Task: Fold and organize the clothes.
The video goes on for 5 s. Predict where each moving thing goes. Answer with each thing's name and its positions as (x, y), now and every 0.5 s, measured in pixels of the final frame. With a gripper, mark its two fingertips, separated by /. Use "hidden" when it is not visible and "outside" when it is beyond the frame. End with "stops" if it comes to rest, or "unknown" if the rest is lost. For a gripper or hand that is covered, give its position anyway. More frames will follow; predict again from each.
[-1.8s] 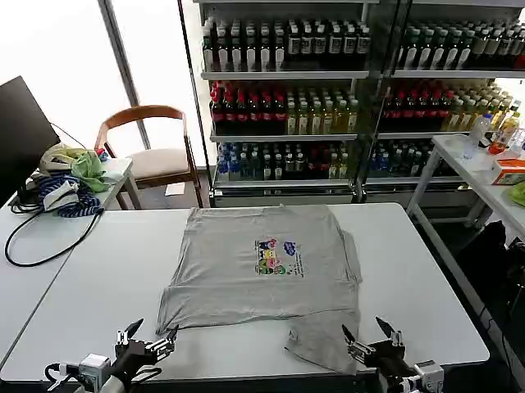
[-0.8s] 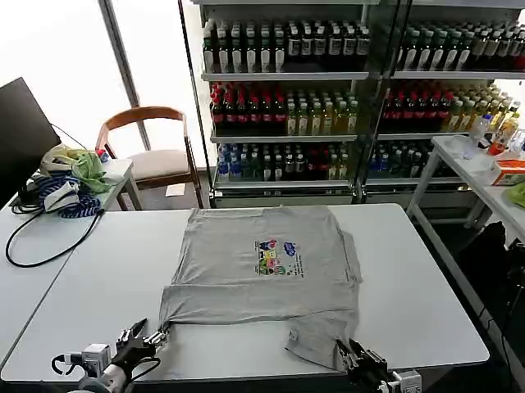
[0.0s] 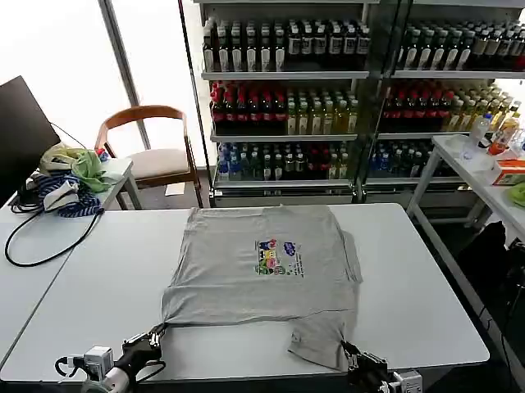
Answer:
gray printed T-shirt: (267, 277) (267, 281) (262, 291) (259, 286) (257, 277) (255, 268) (256, 264) stops
robot's left gripper: (166, 320)/(166, 320) (158, 327)/(158, 327) (145, 342)/(145, 342) (141, 328)/(141, 328) (149, 300)/(149, 300) (156, 279)/(156, 279) (147, 271)/(173, 273) (138, 268)/(164, 269) (138, 289)/(166, 289) (145, 298)/(169, 298) (160, 302)/(160, 302)
robot's right gripper: (343, 352)/(343, 352) (345, 354)/(345, 354) (343, 357)/(343, 357) (340, 326)/(340, 326) (331, 296)/(331, 296) (326, 268)/(326, 268) (307, 261)/(332, 254) (313, 260)/(339, 254) (324, 285)/(350, 279) (335, 299)/(349, 297) (344, 305)/(344, 305)

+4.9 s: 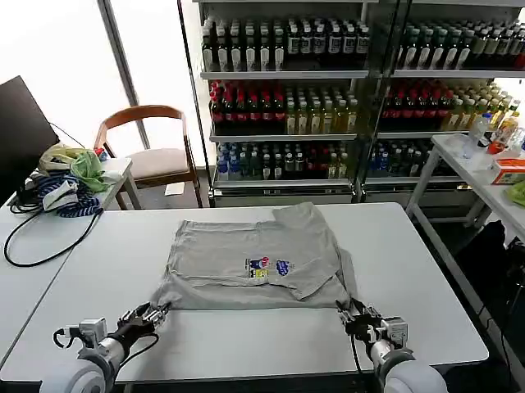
gray printed T-shirt: (256, 264) (256, 264) (255, 268) (251, 280) (243, 293) (239, 299) (239, 300) (239, 300) (239, 302) (238, 308) (238, 309)
robot's left gripper: (160, 302)/(160, 302) (160, 300)/(160, 300) (156, 304)/(156, 304) (144, 318)/(144, 318) (128, 348)/(128, 348) (127, 357)/(127, 357) (132, 354)/(132, 354) (131, 353)/(131, 353) (126, 354)/(126, 354) (120, 356)/(120, 356) (96, 352)/(130, 352)
robot's right gripper: (344, 304)/(344, 304) (343, 307)/(343, 307) (339, 314)/(339, 314) (345, 333)/(345, 333) (348, 350)/(348, 350) (333, 352)/(361, 342) (339, 336)/(339, 336) (334, 336)/(334, 336) (334, 345)/(334, 345) (324, 364)/(353, 354) (327, 348)/(355, 339)

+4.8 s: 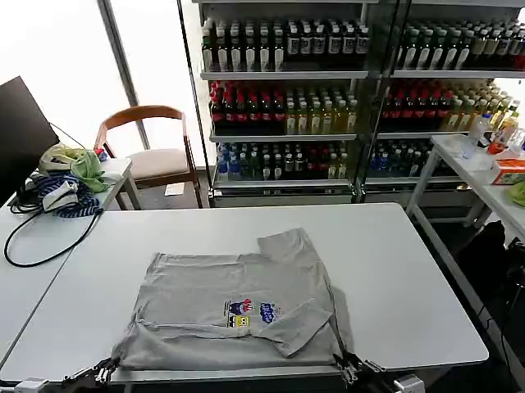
robot's left gripper: (99, 356)/(132, 357) (89, 336)/(124, 336) (102, 294)/(132, 297) (116, 267)/(141, 269) (129, 254)/(153, 255) (138, 249)/(161, 250) (146, 251)/(169, 252) (161, 254)/(161, 254) (161, 257)/(161, 257) (161, 254)/(161, 254) (156, 248)/(156, 248)
robot's right gripper: (326, 358)/(354, 348) (328, 322)/(356, 314) (319, 262)/(343, 257) (304, 228)/(327, 224) (293, 225)/(315, 222) (290, 231)/(311, 228) (298, 232)/(298, 232) (297, 233)/(297, 233) (296, 233)/(296, 233) (296, 232)/(296, 232) (295, 225)/(295, 225)

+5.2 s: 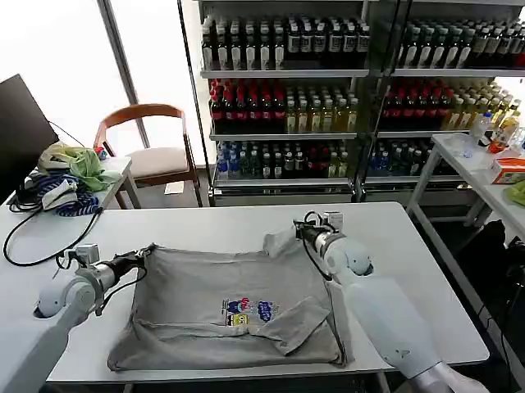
gray printed T-shirt: (236, 307) (235, 307) (233, 316) (234, 326) (236, 328) stops
robot's left gripper: (153, 245)/(153, 245) (144, 247)/(144, 247) (143, 264)/(143, 264) (137, 290)/(138, 290) (120, 327)/(149, 328) (112, 322)/(142, 323) (103, 305)/(135, 303) (113, 313)/(143, 308) (121, 327)/(151, 321) (141, 328)/(141, 328) (145, 325)/(145, 325)
robot's right gripper: (297, 224)/(297, 224) (306, 229)/(306, 229) (318, 250)/(318, 250) (331, 283)/(331, 283) (321, 321)/(348, 314) (322, 316)/(350, 309) (341, 288)/(370, 280) (349, 278)/(378, 269) (353, 275)/(382, 265) (352, 272)/(381, 263) (352, 270)/(381, 261)

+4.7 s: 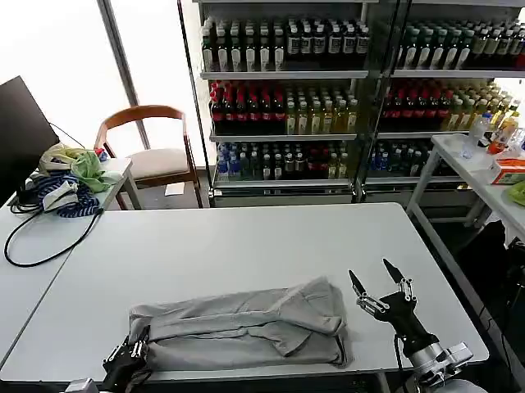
gray printed T-shirt: (240, 332) (239, 328) (185, 324) (152, 319) (157, 317) (174, 317) (186, 318) (189, 319) stops
robot's left gripper: (142, 328)/(142, 328) (140, 320)/(140, 320) (98, 309)/(98, 309) (41, 295)/(41, 295) (86, 267)/(86, 267) (144, 273)/(144, 273) (186, 287)/(186, 287) (211, 286)/(211, 286) (208, 287)/(235, 291) (197, 280)/(224, 284) (151, 279)/(179, 280)
robot's right gripper: (353, 271)/(382, 263) (351, 269)/(379, 260) (349, 266)/(378, 257) (347, 263)/(375, 255) (347, 266)/(375, 258) (348, 270)/(376, 262) (348, 275)/(376, 267) (350, 277)/(378, 269) (349, 275)/(377, 268) (345, 273)/(373, 266) (341, 272)/(368, 263)

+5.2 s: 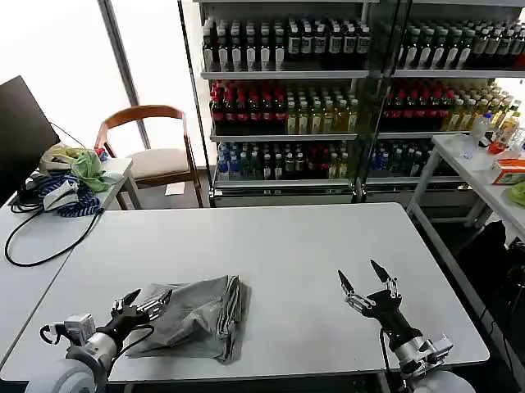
gray printed T-shirt: (189, 321) (189, 321) (190, 321) (196, 319) (183, 314) (106, 299) (66, 285) (107, 280) (165, 284) (183, 287) (202, 291)
robot's left gripper: (143, 288)/(170, 288) (136, 303)/(163, 301) (156, 310)/(158, 310) (162, 309)/(163, 309) (148, 299)/(149, 299) (64, 289)/(65, 289) (22, 246)/(23, 246) (118, 261)/(119, 261) (196, 277)/(220, 269) (224, 262)/(247, 254) (178, 226)/(202, 219)
robot's right gripper: (341, 271)/(368, 263) (341, 269)/(369, 261) (341, 267)/(369, 258) (342, 265)/(370, 256) (341, 262)/(369, 253) (339, 259)/(366, 251) (337, 259)/(365, 251) (338, 261)/(365, 254) (330, 266)/(356, 258) (308, 269)/(335, 261) (269, 275)/(293, 268)

